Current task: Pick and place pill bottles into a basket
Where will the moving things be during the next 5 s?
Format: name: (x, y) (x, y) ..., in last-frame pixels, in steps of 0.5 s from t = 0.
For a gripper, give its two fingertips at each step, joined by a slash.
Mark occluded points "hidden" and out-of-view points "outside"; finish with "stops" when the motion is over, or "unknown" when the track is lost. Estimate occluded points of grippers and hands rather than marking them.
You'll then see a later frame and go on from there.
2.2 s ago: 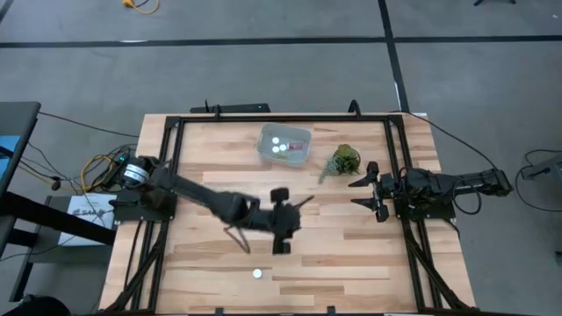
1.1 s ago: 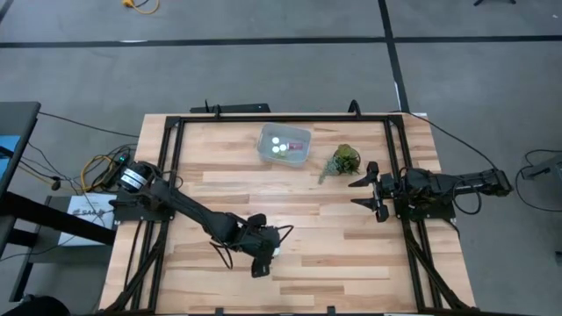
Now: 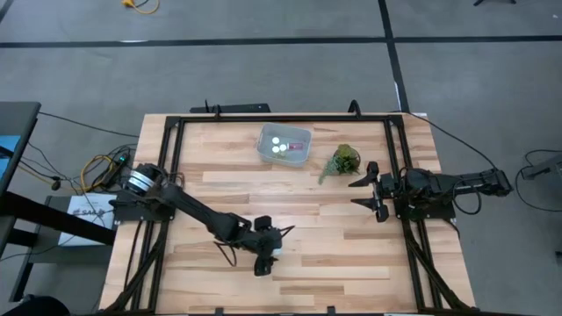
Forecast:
robot's left gripper: (277, 243)/(278, 259) (280, 247)/(280, 258) (283, 243)/(283, 250) (289, 228)/(290, 232) (295, 215)/(296, 220) (293, 193)/(295, 198) (297, 161)/(299, 165) (293, 151)/(295, 154) stops

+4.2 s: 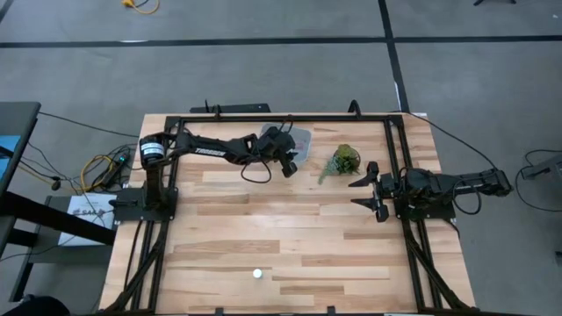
robot's left gripper: (295, 149)/(297, 153) (294, 149)/(296, 153) (295, 152)/(297, 156) (294, 150)/(298, 156) (298, 148)/(302, 155) (296, 162)/(299, 173) (272, 194)/(273, 205) (249, 220)/(247, 231) (235, 227)/(234, 237) (238, 247)/(236, 258) (252, 270)/(249, 280)

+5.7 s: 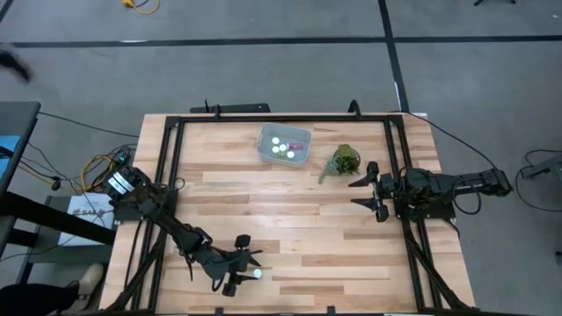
teal pill bottle with white cap: (257, 273) (258, 271) (266, 249) (274, 182) (270, 151) stops
robot's left gripper: (261, 267)/(258, 279) (262, 268)/(260, 277) (270, 247)/(270, 254) (279, 178)/(283, 184) (269, 144)/(274, 148) (268, 144)/(272, 148) (269, 146)/(275, 151) (285, 155)/(290, 164) (276, 207)/(273, 219) (235, 218)/(230, 231) (214, 220)/(208, 232)

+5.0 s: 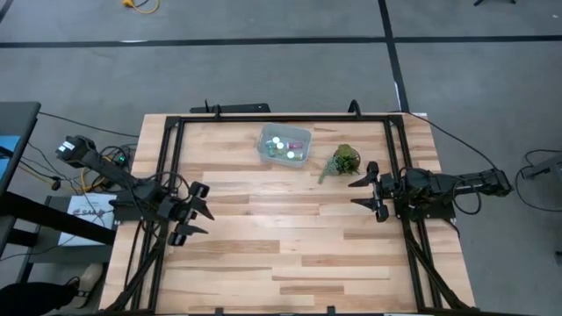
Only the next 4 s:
robot's left gripper: (214, 220)/(208, 232) (208, 218)/(204, 229) (207, 208)/(203, 219) (211, 219)/(205, 229) stops

